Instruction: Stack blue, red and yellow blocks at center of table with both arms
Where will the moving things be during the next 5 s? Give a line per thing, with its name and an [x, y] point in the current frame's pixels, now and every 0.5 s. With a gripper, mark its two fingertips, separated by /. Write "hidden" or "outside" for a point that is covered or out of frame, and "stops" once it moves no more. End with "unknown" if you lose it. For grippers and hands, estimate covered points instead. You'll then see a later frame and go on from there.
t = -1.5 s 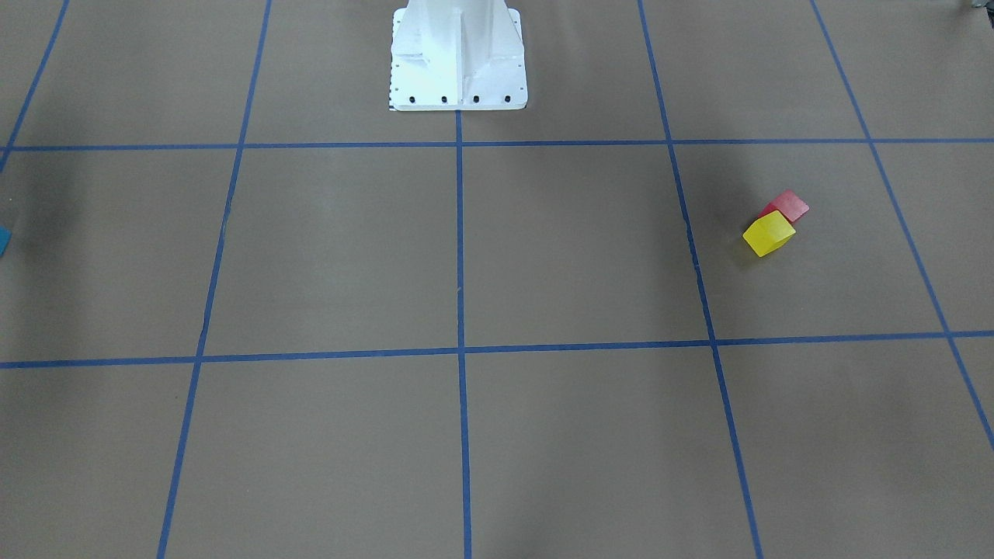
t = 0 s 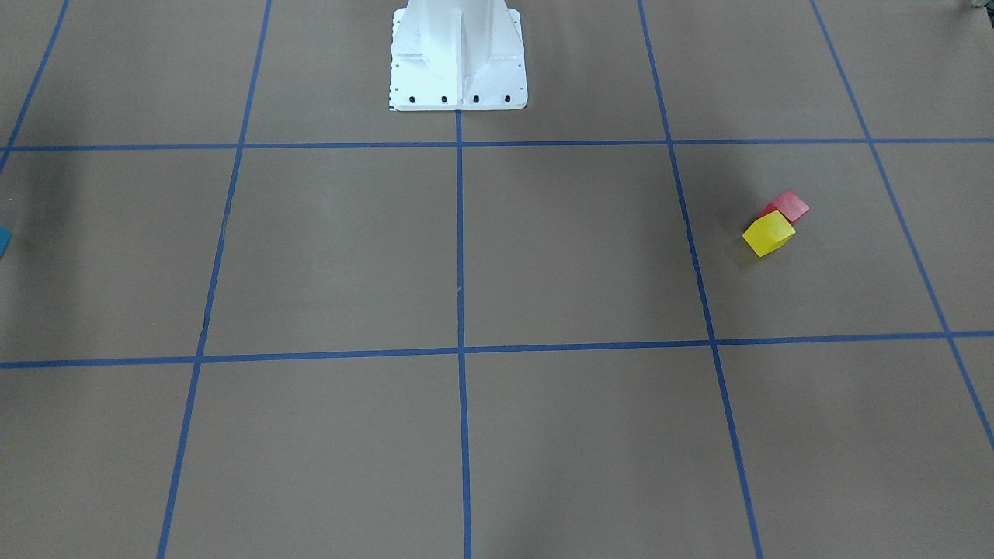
blue block: [2, 242] [2, 242] [2, 242] [2, 242] [2, 242] [2, 242] [2, 242] [2, 242] [8, 250] [63, 268] [207, 275]
robot's right gripper: outside outside outside outside outside [14, 256]/outside [18, 240]/outside [19, 239]/outside [16, 238]/outside [91, 271]/[52, 273] [312, 301]/[274, 306]

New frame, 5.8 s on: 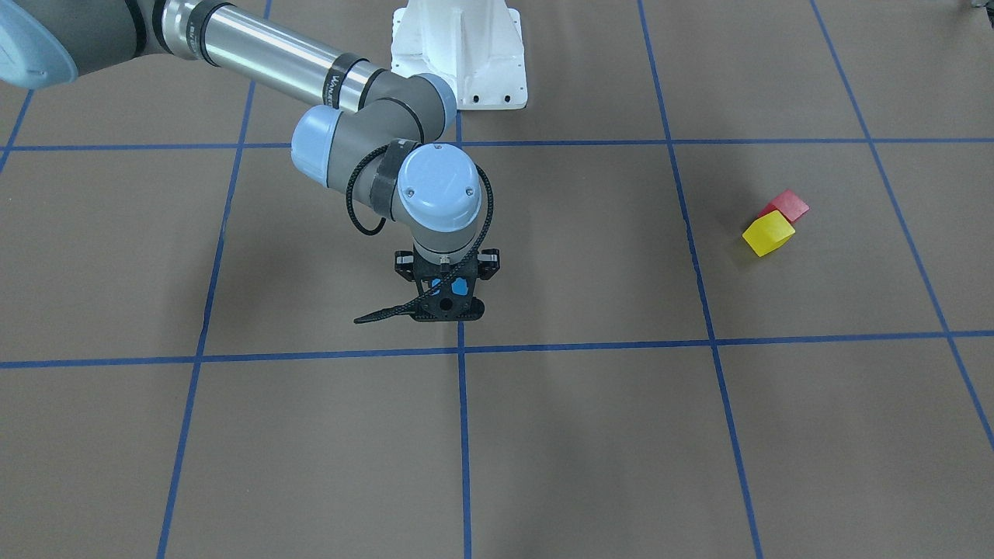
robot's left gripper: outside outside outside outside outside/[933, 201] [912, 212]/[853, 191] [858, 209]/[806, 186] [829, 212]/[780, 187] [818, 213]/[771, 187] [810, 219]/[764, 193] [807, 222]/[763, 196]
robot's right gripper: [472, 284]/[439, 285] [486, 277]/[453, 277] [494, 274]/[453, 273] [481, 279]/[420, 279] [293, 312]/[222, 320] [145, 332]/[69, 347] [131, 332]/[55, 347] stops

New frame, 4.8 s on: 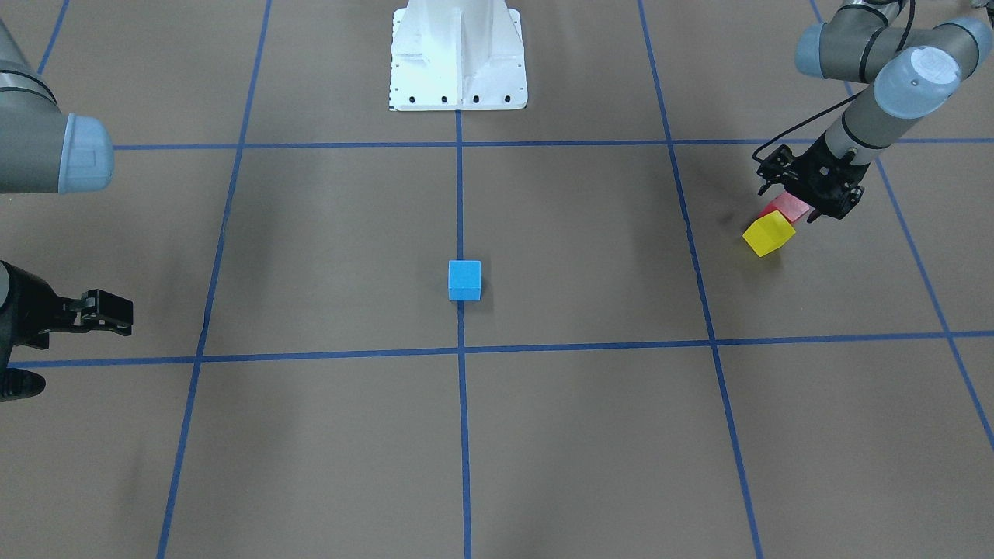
red block: [786, 210] [786, 210] [778, 208] [756, 203] [734, 199] [676, 208] [557, 240] [463, 267] [464, 271] stops
robot's left gripper: [807, 221]/[763, 195] [806, 223]/[762, 198] [798, 220]/[764, 200] [799, 194]/[773, 179] [790, 177]/[757, 165] [695, 214]/[657, 211] [539, 264]/[503, 265] [476, 258]/[442, 259] [476, 265]/[443, 266] stops

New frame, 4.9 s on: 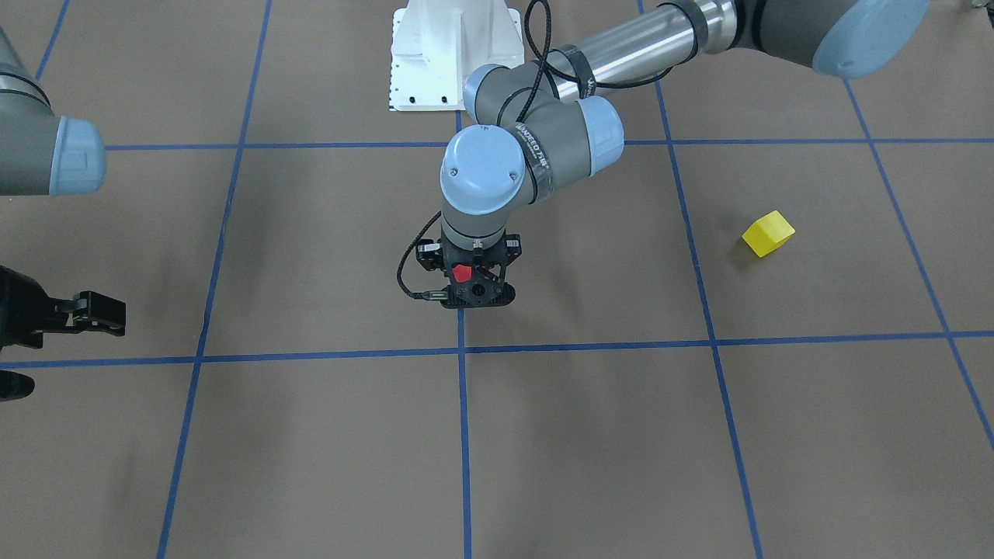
robot's left gripper: [482, 270]/[449, 271] [493, 272]/[444, 274] [499, 243]/[439, 242] [628, 196]/[564, 194] [787, 207]/[725, 209] [820, 232]/[771, 244] [799, 233]/[754, 249] [793, 230]/[748, 245] [800, 224]/[754, 237] stops

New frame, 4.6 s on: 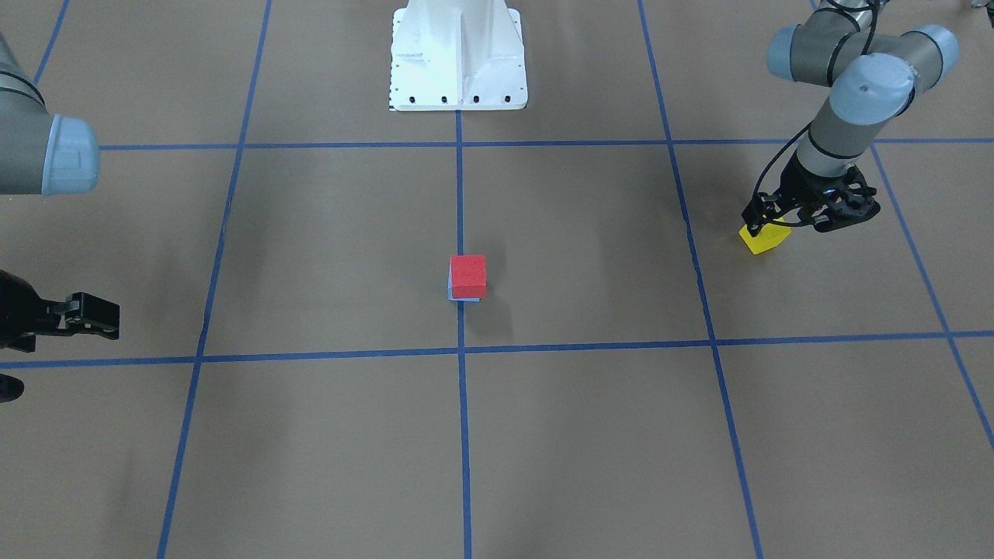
yellow block: [764, 231] [763, 220] [762, 209] [732, 208] [628, 234] [524, 261] [487, 269] [469, 271] [471, 267] [471, 262] [466, 255]
robot's left gripper: [799, 222]/[753, 234] [791, 225]/[749, 235] [776, 225]/[749, 231] [770, 186]/[739, 192] [680, 209]/[643, 215] [540, 251]/[502, 256] [495, 271]/[458, 275] [486, 269]/[450, 272] [492, 265]/[456, 268] [489, 260]/[454, 263] [484, 253]/[449, 255]
robot's right gripper: [116, 333]/[40, 346] [116, 333]/[40, 346] [116, 333]/[40, 346] [115, 333]/[38, 346] [111, 334]/[35, 347] [97, 338]/[19, 352] [28, 358]/outside outside outside outside outside

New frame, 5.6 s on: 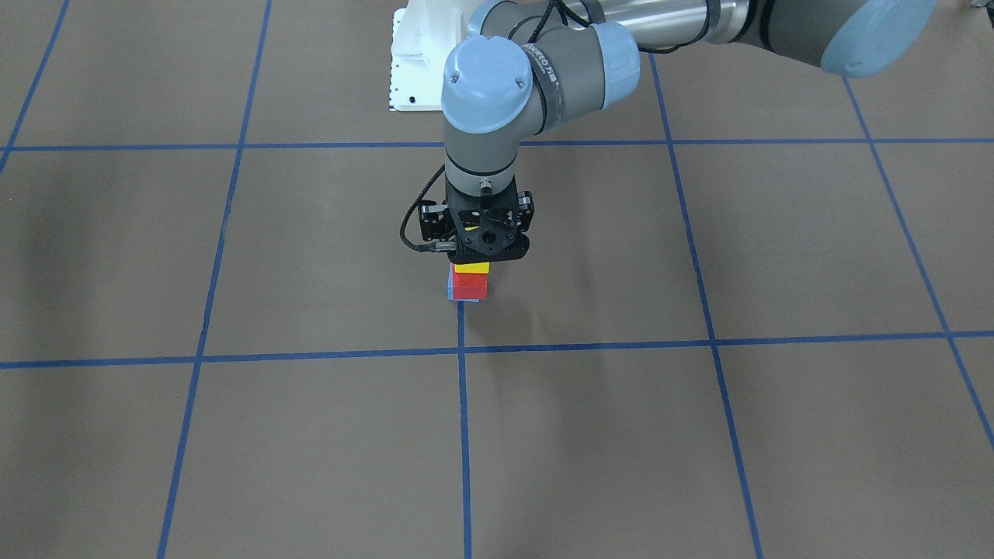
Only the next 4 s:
robot's left gripper: [498, 242]/[450, 246] [508, 225]/[446, 228] [647, 191]/[579, 186] [932, 202]/[855, 200] outside outside stops

